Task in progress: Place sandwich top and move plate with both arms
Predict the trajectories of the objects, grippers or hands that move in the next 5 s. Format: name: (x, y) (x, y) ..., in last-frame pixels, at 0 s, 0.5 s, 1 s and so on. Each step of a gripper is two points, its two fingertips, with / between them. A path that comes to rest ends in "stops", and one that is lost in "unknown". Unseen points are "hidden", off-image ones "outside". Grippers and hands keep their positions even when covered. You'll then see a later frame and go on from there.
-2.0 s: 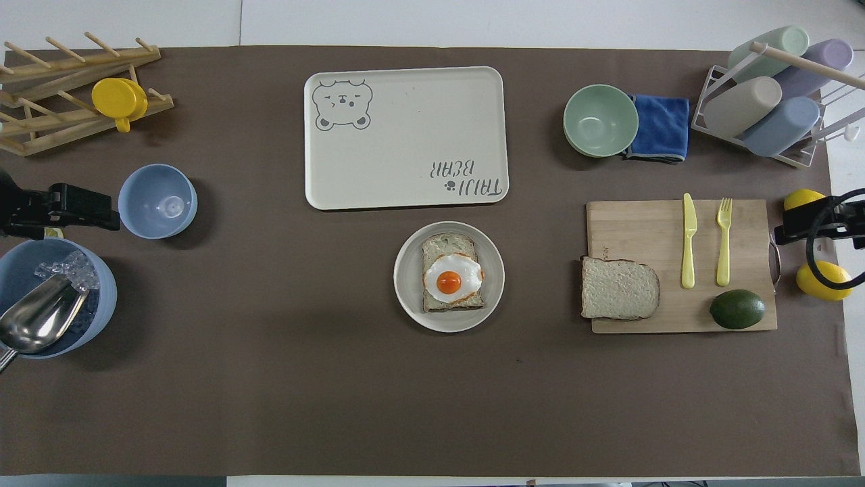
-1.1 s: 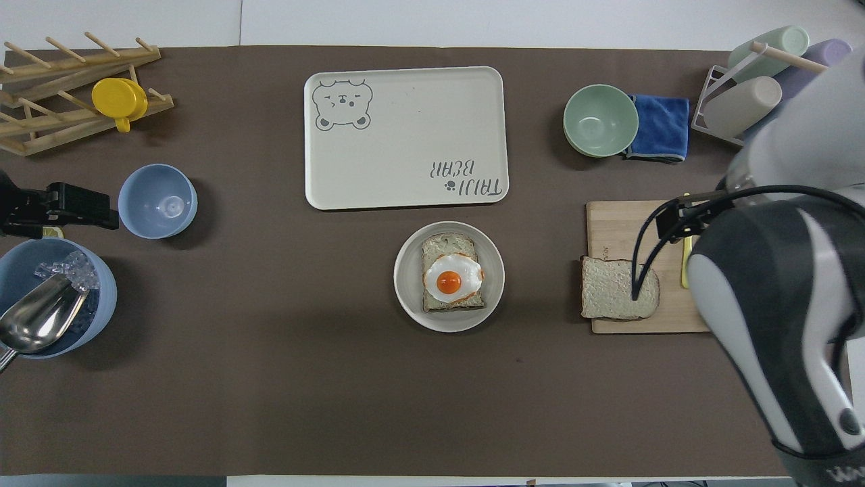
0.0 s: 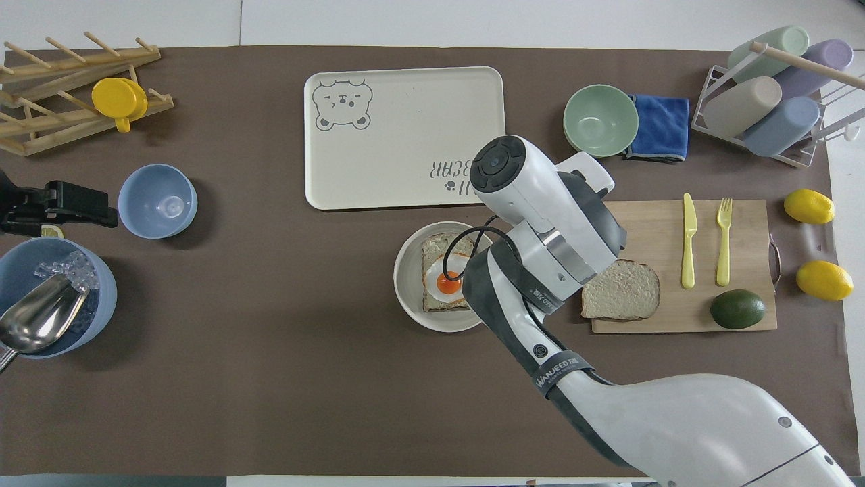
plain bread slice: (619, 288) (619, 288) (619, 288) (619, 288) (619, 288) (619, 288) (619, 288) (554, 278) (487, 284) (468, 284) (459, 277)
robot's right gripper: (610, 244)/(558, 241) (608, 258)/(559, 254) (608, 270)/(566, 268) (607, 277)/(567, 275) (607, 283)/(570, 281) (602, 287)/(578, 286) (595, 282)/(587, 282) (546, 256)/(541, 257) (474, 284)/(469, 285) (459, 290)/(455, 291) (448, 274)/(443, 275)

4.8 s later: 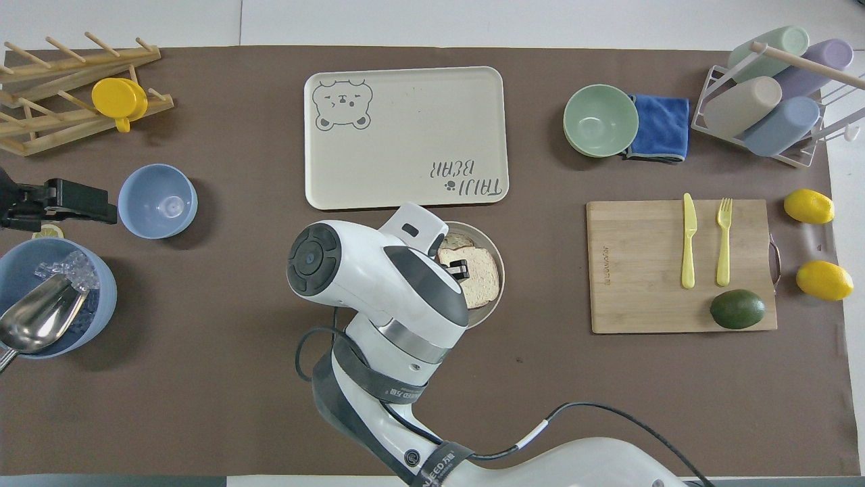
robot's left gripper: (108, 213)/(36, 221) (108, 213)/(36, 222) (108, 213)/(36, 222) (108, 213)/(35, 222) (125, 219)/(57, 228) (215, 228)/(162, 240) (363, 259)/(314, 268) (402, 266)/(357, 274) (411, 277)/(370, 281) (404, 282)/(384, 284) (401, 282)/(398, 282)
robot's right gripper: (450, 281)/(446, 282) (445, 272)/(441, 273) (444, 272)/(438, 273) (451, 270)/(427, 274) (516, 219)/(463, 219) (701, 212)/(627, 208) (776, 244)/(699, 245) (816, 246)/(743, 252) (833, 234)/(760, 238) (847, 236)/(774, 236) (846, 236)/(774, 236)

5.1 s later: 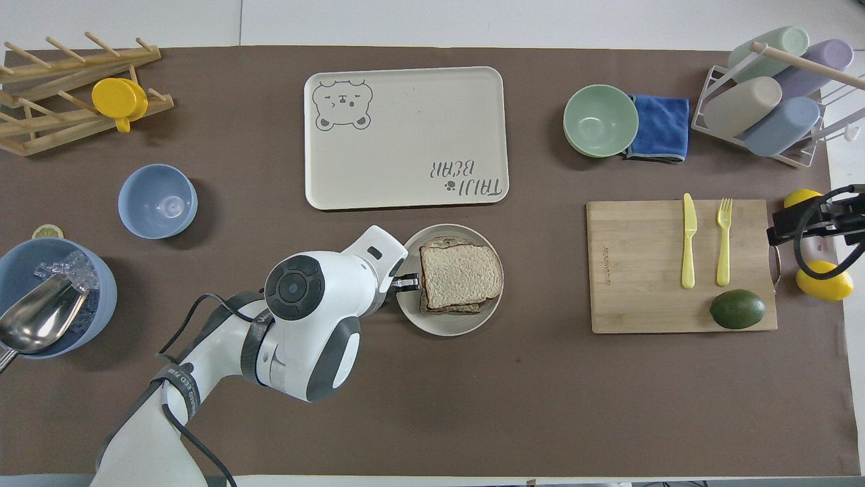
plain bread slice: (461, 276) (457, 255) (417, 173) (397, 120) (402, 112) (410, 119) stops
round white plate: (449, 279) (444, 262) (407, 184) (390, 134) (396, 125) (404, 131) stops
bread slice with egg topping: (451, 276) (448, 259) (412, 182) (395, 133) (400, 125) (408, 131) stops
robot's left gripper: (401, 282)/(399, 282) (376, 245)/(374, 246) (331, 187)/(329, 189) (345, 149)/(343, 151) (364, 155)/(363, 156) (361, 147)/(342, 161) (278, 120)/(236, 151) (151, 149)/(93, 171) (101, 214)/(30, 225) (120, 219)/(46, 224) (109, 214)/(32, 219)

